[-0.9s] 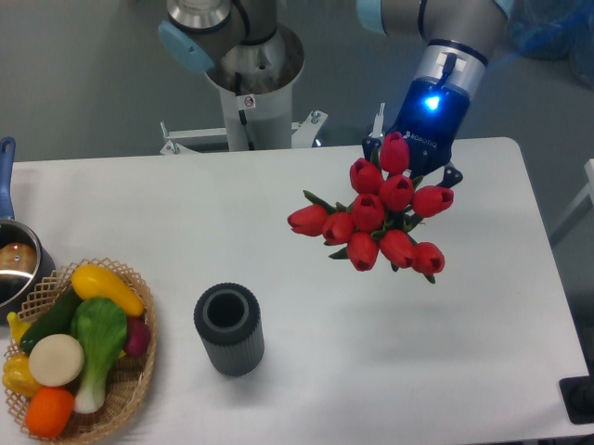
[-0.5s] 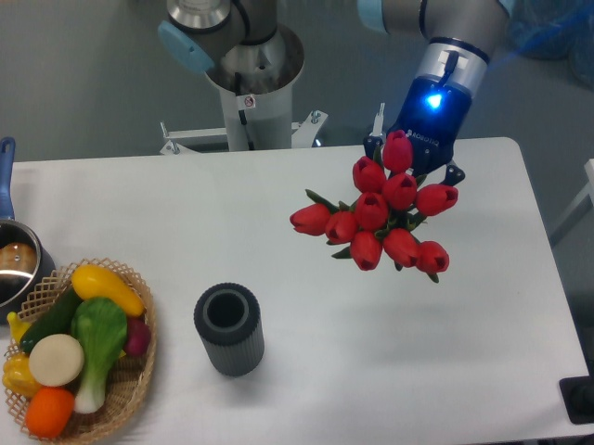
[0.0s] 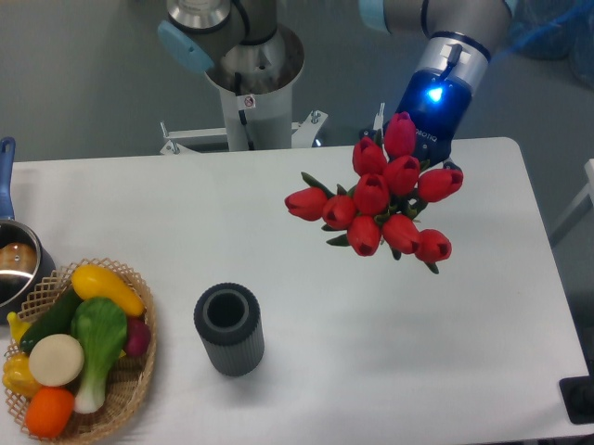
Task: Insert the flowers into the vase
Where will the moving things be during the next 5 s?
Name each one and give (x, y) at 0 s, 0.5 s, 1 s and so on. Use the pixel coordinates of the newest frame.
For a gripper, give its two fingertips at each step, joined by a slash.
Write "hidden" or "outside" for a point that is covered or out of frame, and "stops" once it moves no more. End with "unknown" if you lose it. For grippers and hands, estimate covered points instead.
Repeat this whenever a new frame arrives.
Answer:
red tulip bouquet: (379, 197) (345, 168) (289, 161) (233, 187) (227, 210) (221, 233) (213, 248) (214, 257) (221, 273) (227, 287) (227, 293)
gripper: (380, 221)/(377, 220) (347, 209)/(345, 207) (282, 211)/(280, 210) (239, 238)/(237, 236) (227, 264)/(225, 262) (230, 274)/(229, 272) (220, 283)/(218, 280) (221, 287)/(219, 284) (224, 295)/(221, 291) (229, 305)/(226, 301) (229, 309)/(226, 304)

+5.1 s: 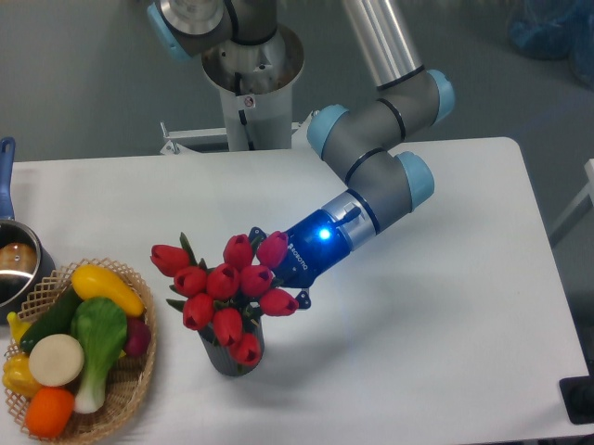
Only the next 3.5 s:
red tulip bouquet: (227, 294) (226, 298) (225, 300) (219, 305) (201, 303) (207, 299) stops
gripper: (229, 309)/(226, 304) (229, 312)/(226, 308) (229, 316)/(226, 311) (232, 320)/(222, 304) (235, 322)/(219, 299) (249, 328)/(218, 282) (269, 321)/(231, 272) (362, 292)/(311, 255)

